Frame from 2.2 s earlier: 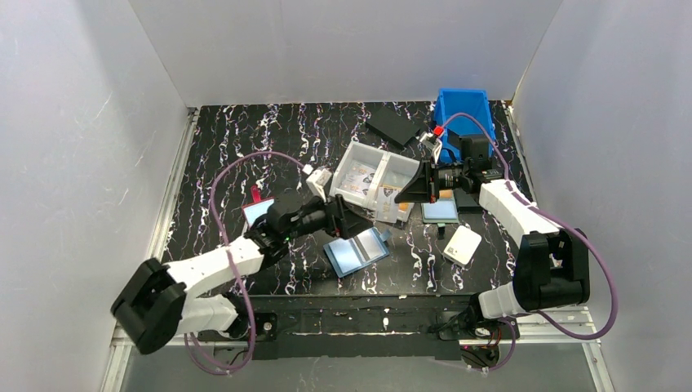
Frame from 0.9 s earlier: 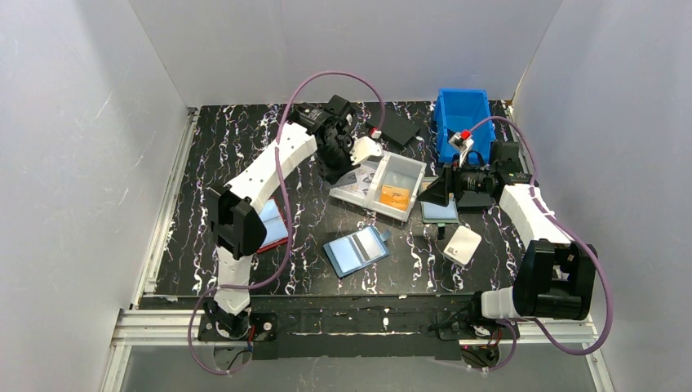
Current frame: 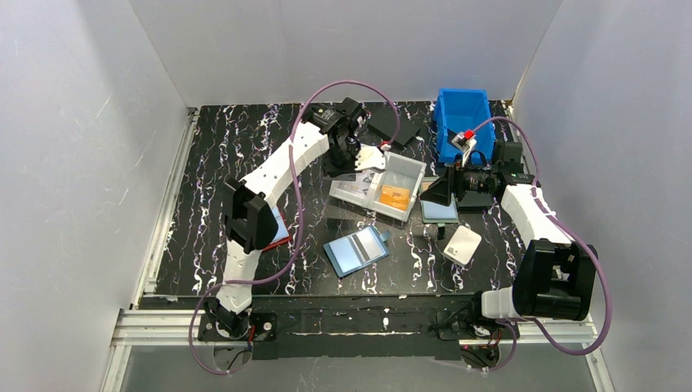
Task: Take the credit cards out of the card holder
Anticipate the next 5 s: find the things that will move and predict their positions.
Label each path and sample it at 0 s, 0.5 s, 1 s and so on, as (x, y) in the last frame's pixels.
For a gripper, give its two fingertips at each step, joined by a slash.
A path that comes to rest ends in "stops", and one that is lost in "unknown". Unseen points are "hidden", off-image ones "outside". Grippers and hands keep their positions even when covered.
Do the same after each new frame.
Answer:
robot's left gripper: (333, 179)/(333, 179) (344, 176)/(344, 176) (347, 178)/(347, 178) (349, 180)/(349, 180) (349, 182)/(349, 182) (349, 189)/(348, 190) (351, 184)/(351, 189) (352, 180)/(352, 187) (353, 173)/(353, 183) (329, 152)/(347, 166) (311, 222)/(332, 218)

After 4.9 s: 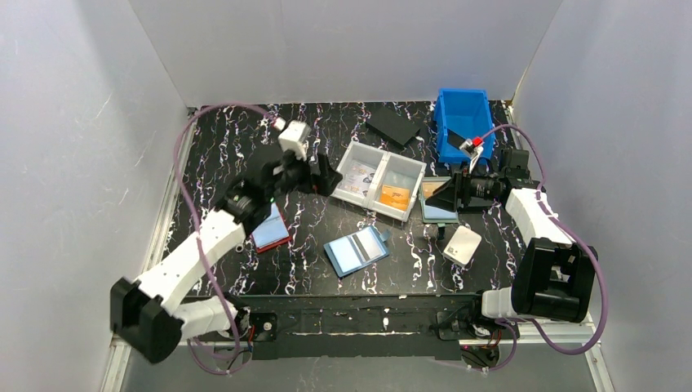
robot's left gripper: (314, 168)/(341, 176) (312, 232)/(329, 228) (318, 249)/(330, 243) (334, 257)/(347, 251) (349, 241)/(363, 234) (349, 241)/(363, 235) (352, 244)/(361, 239) (353, 250)/(361, 246) stops
robot's right gripper: (426, 201)/(434, 192) (432, 209)/(441, 195) (439, 218)/(453, 200) (436, 221)/(448, 206) (386, 230)/(389, 221) (372, 236)/(377, 230) (365, 238)/(371, 234) stops

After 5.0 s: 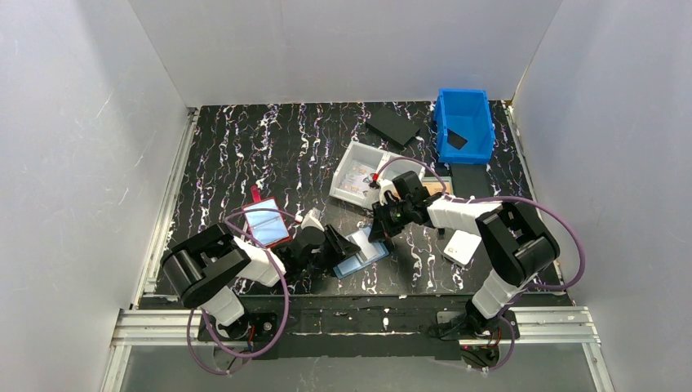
silver credit card with dark stripe: (363, 246) (362, 247) (363, 247) (365, 249) (365, 252) (364, 256) (362, 260) (360, 261) (353, 260) (345, 257) (352, 245)
robot's left gripper: (355, 252)/(359, 249) (353, 252)/(355, 251) (353, 252)/(354, 251) (356, 252)/(356, 252) (356, 255)/(356, 255) (353, 258)/(353, 258) (351, 262)/(351, 262) (350, 262)/(350, 262) (343, 260)/(343, 260) (336, 253)/(336, 253) (345, 243)/(345, 243)
robot's right gripper: (369, 239)/(369, 239) (367, 239)/(367, 239) (366, 240)/(366, 239) (370, 241)/(370, 241) (384, 252)/(384, 251) (392, 259)/(391, 253) (396, 261)/(393, 251) (395, 259)/(388, 243) (381, 260)/(374, 244) (369, 248)/(363, 231) (363, 241)/(357, 223)

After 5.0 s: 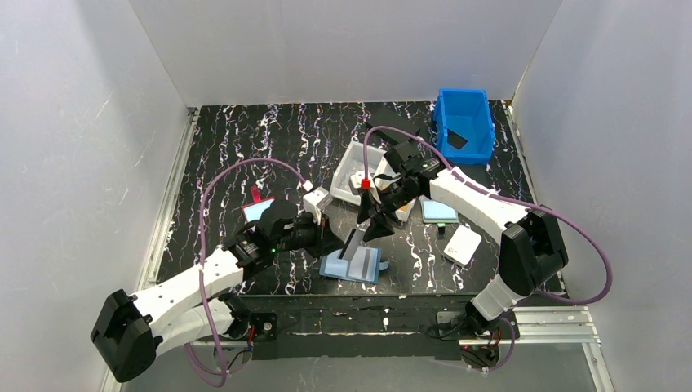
silver credit card with dark stripe: (353, 245) (356, 245) (376, 219) (382, 200) (382, 202) (386, 208) (390, 213) (390, 211) (391, 213) (368, 219) (364, 217)
robot's left gripper: (345, 244)/(345, 244) (349, 240)/(349, 240) (334, 230)/(348, 221) (371, 222)/(374, 197) (381, 210)/(382, 194) (382, 210)/(383, 199) (386, 212)/(386, 212) (384, 207)/(384, 207) (376, 214)/(376, 214) (359, 209)/(359, 209) (360, 233)/(360, 233)
robot's right gripper: (363, 241)/(357, 223) (362, 239)/(362, 239) (387, 215)/(387, 215) (392, 199)/(392, 199) (392, 205)/(392, 205) (394, 209)/(394, 209) (396, 215)/(396, 215) (396, 225)/(394, 212) (402, 240)/(397, 206) (408, 242)/(409, 210) (396, 233)/(393, 204)

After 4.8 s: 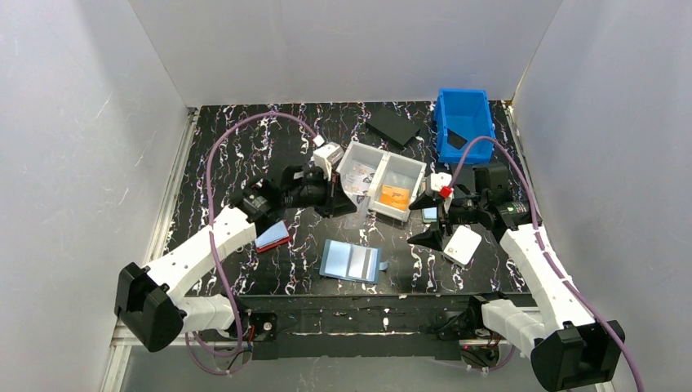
silver credit card with dark stripe: (357, 214) (374, 221) (384, 230) (381, 232) (376, 238) (378, 228) (366, 207) (353, 189) stops
robot's left gripper: (357, 208)/(357, 208) (365, 235)/(365, 235) (378, 231)/(378, 231) (380, 231)/(380, 231) (365, 219)/(376, 235) (350, 218)/(362, 234) (375, 229)/(375, 229) (359, 210)/(359, 210) (342, 181)/(342, 181) (352, 172)/(352, 172) (353, 181)/(353, 181)
robot's right gripper: (407, 240)/(409, 207) (392, 235)/(387, 206) (388, 239)/(384, 224) (384, 230)/(384, 230) (383, 232)/(383, 232) (385, 227)/(385, 227) (385, 225)/(385, 225) (399, 219)/(399, 197) (415, 216)/(422, 196) (419, 219)/(427, 200) (419, 221)/(426, 202)

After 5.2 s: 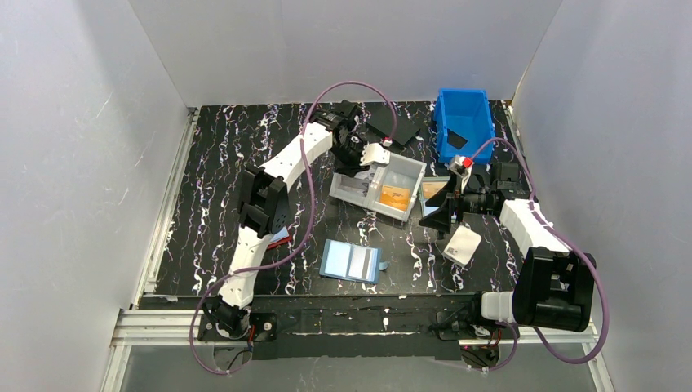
robot's left gripper: (353, 176)/(353, 179) (353, 150)/(355, 160) (330, 200)/(346, 204) (327, 226)/(344, 223) (302, 234)/(324, 230) (301, 248)/(322, 244) (291, 249)/(312, 254) (309, 243)/(326, 245) (321, 253)/(349, 261) (340, 252)/(368, 260) (346, 262)/(370, 268)
robot's right gripper: (419, 221)/(426, 203) (426, 218)/(434, 200) (432, 226)/(441, 203) (433, 235)/(446, 214) (443, 232)/(458, 213) (448, 233)/(464, 208) (450, 235)/(465, 210) (444, 229)/(460, 205) (423, 222)/(435, 201) (418, 228)/(430, 208) (417, 229)/(430, 209)

